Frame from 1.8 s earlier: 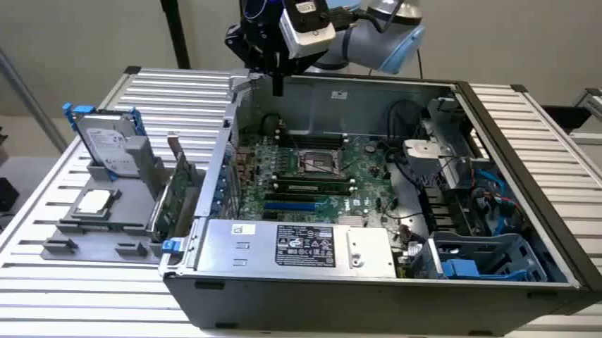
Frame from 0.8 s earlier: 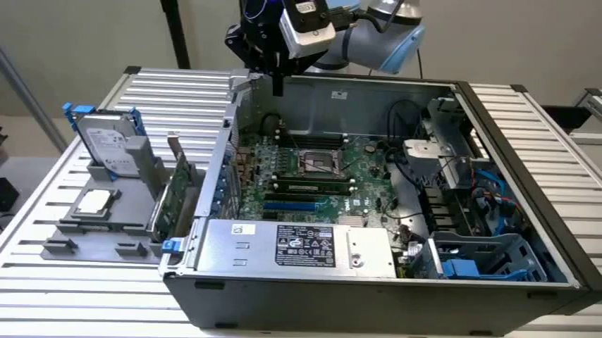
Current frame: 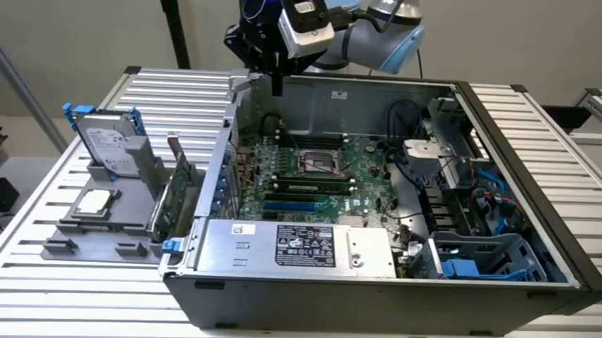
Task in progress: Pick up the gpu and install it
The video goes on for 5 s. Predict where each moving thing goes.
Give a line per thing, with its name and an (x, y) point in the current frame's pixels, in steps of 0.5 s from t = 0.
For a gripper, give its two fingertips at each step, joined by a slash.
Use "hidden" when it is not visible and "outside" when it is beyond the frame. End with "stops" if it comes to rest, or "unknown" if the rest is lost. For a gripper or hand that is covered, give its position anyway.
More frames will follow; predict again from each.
gripper: (277, 91)/(277, 91) (262, 90)/(262, 90) (246, 92)/(246, 92) (230, 96)/(230, 96) (213, 99)/(213, 99) (196, 102)/(196, 102) (181, 104)/(181, 104) (168, 109)/(168, 109) (159, 116)/(159, 116) (151, 125)/(151, 125) (146, 130)/(146, 130)

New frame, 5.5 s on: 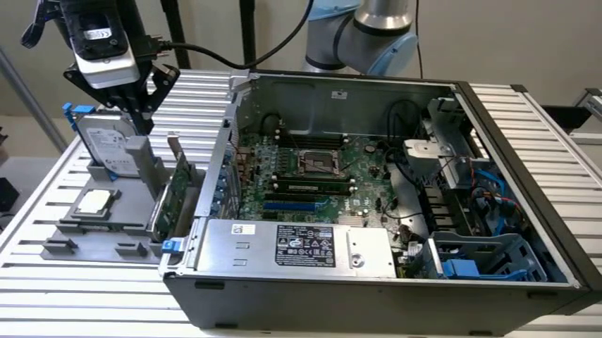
gripper: (146, 130)/(146, 130) (146, 130)/(146, 130) (175, 125)/(111, 121) (175, 125)/(111, 121) (176, 129)/(113, 125) (177, 134)/(115, 130) (177, 139)/(116, 135) (178, 144)/(117, 140) (178, 150)/(118, 146) (179, 155)/(120, 151) (179, 160)/(121, 156)

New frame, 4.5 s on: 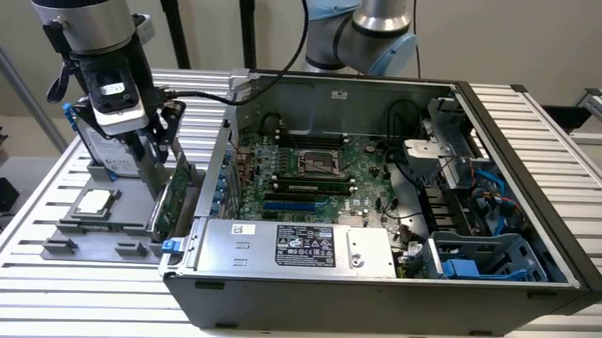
gripper: (179, 155)/(120, 151) (179, 160)/(121, 156) (180, 165)/(122, 161) (181, 170)/(124, 167) (182, 175)/(126, 171) (184, 179)/(129, 175) (186, 183)/(132, 179) (188, 187)/(135, 183) (191, 189)/(138, 186) stops

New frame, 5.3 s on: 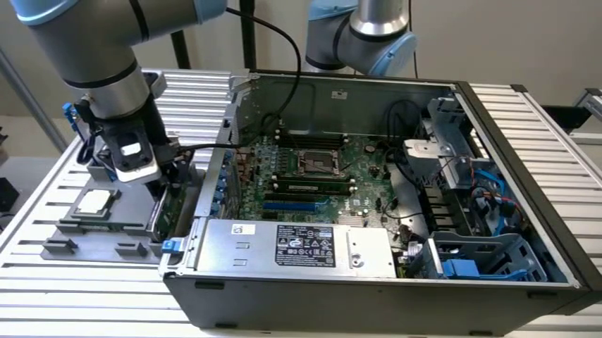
gripper: (190, 191)/(138, 188) (191, 191)/(139, 189) (191, 192)/(140, 189) (191, 192)/(140, 189) (192, 192)/(141, 189) (191, 192)/(140, 189) (191, 193)/(140, 190) (168, 196)/(168, 196) stops

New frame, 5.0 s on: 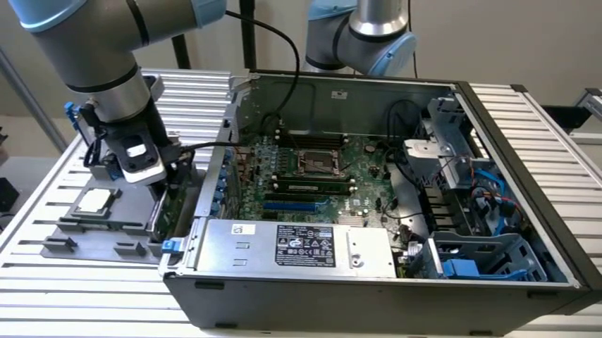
green graphics card: (171, 196) (171, 197) (170, 197) (169, 194) (167, 189) (163, 182) (159, 173) (156, 164) (155, 154) (164, 146) (173, 138)
gripper: (168, 196)/(168, 196) (168, 196)/(168, 196) (168, 196)/(168, 196) (167, 194)/(167, 194) (164, 185)/(164, 185) (160, 176)/(160, 176) (156, 165)/(156, 165) (153, 155)/(153, 155) (152, 143)/(152, 143) (159, 132)/(159, 132) (171, 121)/(171, 121)

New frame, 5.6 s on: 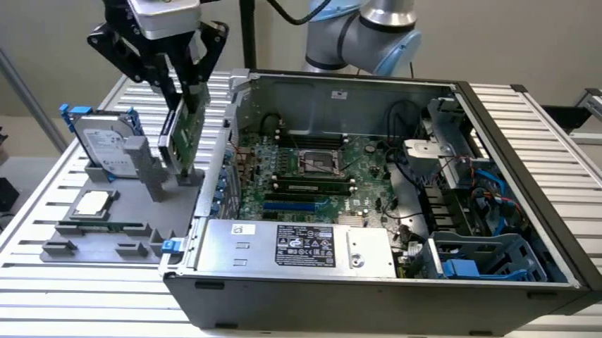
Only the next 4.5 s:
green graphics card: (183, 129) (203, 127) (222, 125) (241, 124) (260, 125) (279, 128) (299, 130) (316, 132) (329, 133) (332, 133)
gripper: (187, 107)/(187, 107) (202, 93)/(202, 93) (221, 93)/(221, 93) (242, 97)/(242, 97) (262, 103)/(262, 103) (282, 108)/(282, 108) (300, 114)/(300, 114) (317, 118)/(317, 118) (326, 118)/(326, 118) (329, 119)/(329, 119)

